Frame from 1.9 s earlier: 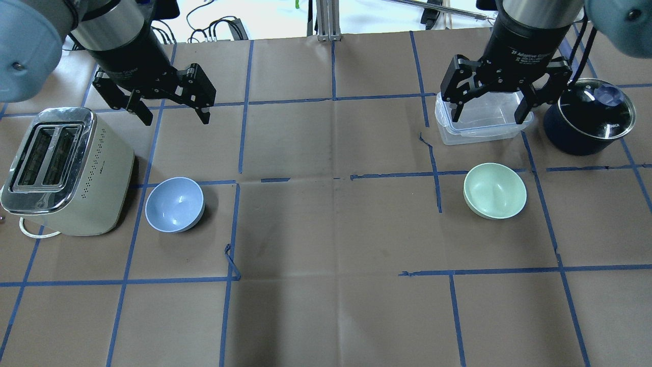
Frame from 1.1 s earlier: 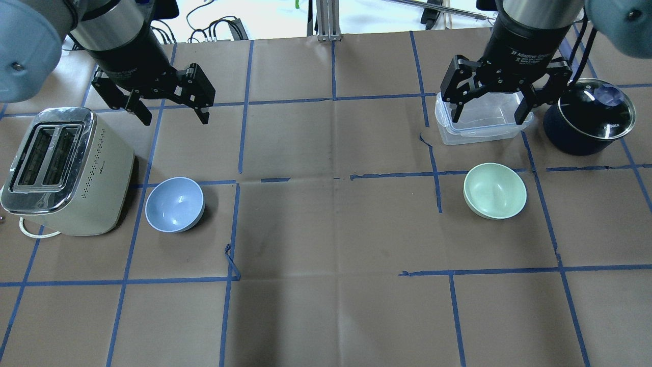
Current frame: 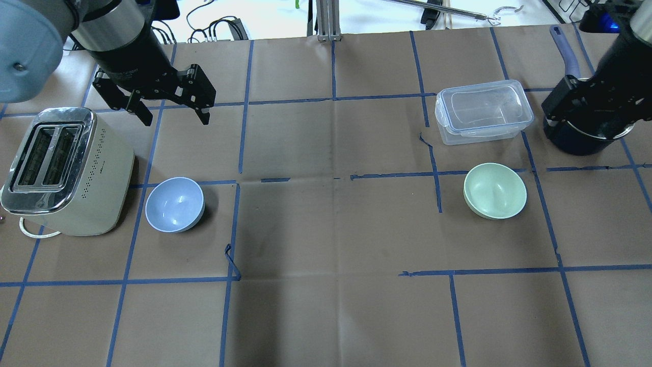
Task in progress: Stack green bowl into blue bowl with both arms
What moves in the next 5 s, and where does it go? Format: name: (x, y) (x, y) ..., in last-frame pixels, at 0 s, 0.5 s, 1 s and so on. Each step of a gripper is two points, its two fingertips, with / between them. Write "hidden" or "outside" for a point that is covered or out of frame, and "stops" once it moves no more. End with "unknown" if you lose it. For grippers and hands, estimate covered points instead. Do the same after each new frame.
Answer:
blue bowl: (175, 205) (175, 205) (175, 205) (175, 205) (175, 205) (175, 205) (175, 205) (176, 205) (177, 204) (204, 194) (259, 173)
robot's left gripper: (152, 122)/(205, 120) (153, 122)/(205, 121) (152, 122)/(204, 120) (153, 128)/(203, 127) (166, 149)/(212, 149) (181, 173)/(223, 173) (185, 196)/(223, 198) (190, 203)/(224, 205) (204, 207)/(215, 208) (207, 201)/(209, 201) (262, 168)/(264, 168)
robot's right gripper: (548, 135)/(603, 136) (582, 150)/(635, 151) (579, 146)/(633, 148) (567, 144)/(621, 146) (559, 148)/(612, 149) (543, 163)/(593, 164) (524, 179)/(568, 180) (512, 187)/(552, 187) (501, 204)/(540, 204) (502, 202)/(540, 202) (514, 197)/(529, 197)

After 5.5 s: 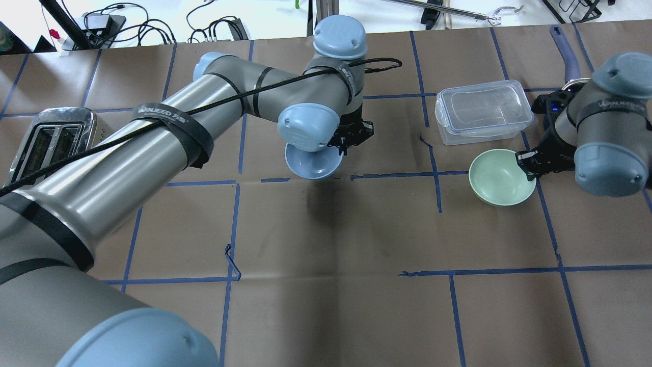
blue bowl: (314, 153) (320, 159) (326, 166) (331, 171) stops
green bowl: (502, 177) (509, 159) (516, 141) (514, 126) (471, 124) (387, 128) (336, 136) (327, 150) (329, 162) (331, 168) (331, 169)
robot's left gripper: (340, 151)/(342, 151) (354, 168)/(356, 168) (348, 169)/(369, 167) (308, 138)/(350, 131) (198, 117)/(248, 112) (148, 138)/(201, 134) (148, 146)/(202, 143) stops
robot's right gripper: (530, 176)/(533, 176) (552, 138)/(555, 138) (561, 122)/(564, 122) (554, 123)/(556, 123) (511, 125)/(514, 125) (419, 128)/(421, 128) (361, 139)/(363, 140) (356, 152)/(358, 153) (358, 165)/(360, 165) (355, 168)/(364, 169) (346, 144)/(378, 150)

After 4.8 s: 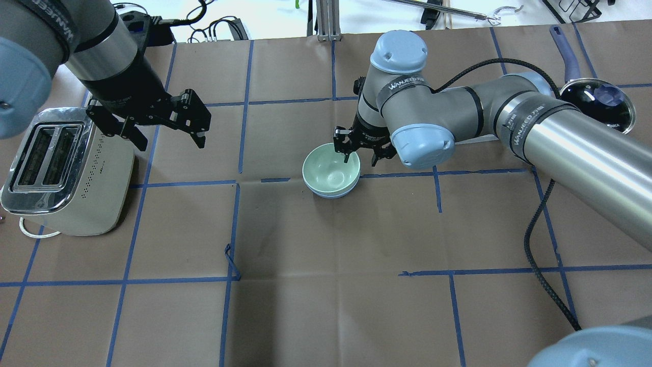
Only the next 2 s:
robot's right gripper: (348, 158)/(372, 161) (350, 129)/(391, 136) (398, 127)/(448, 131) (443, 131)/(500, 134) (446, 130)/(504, 134)

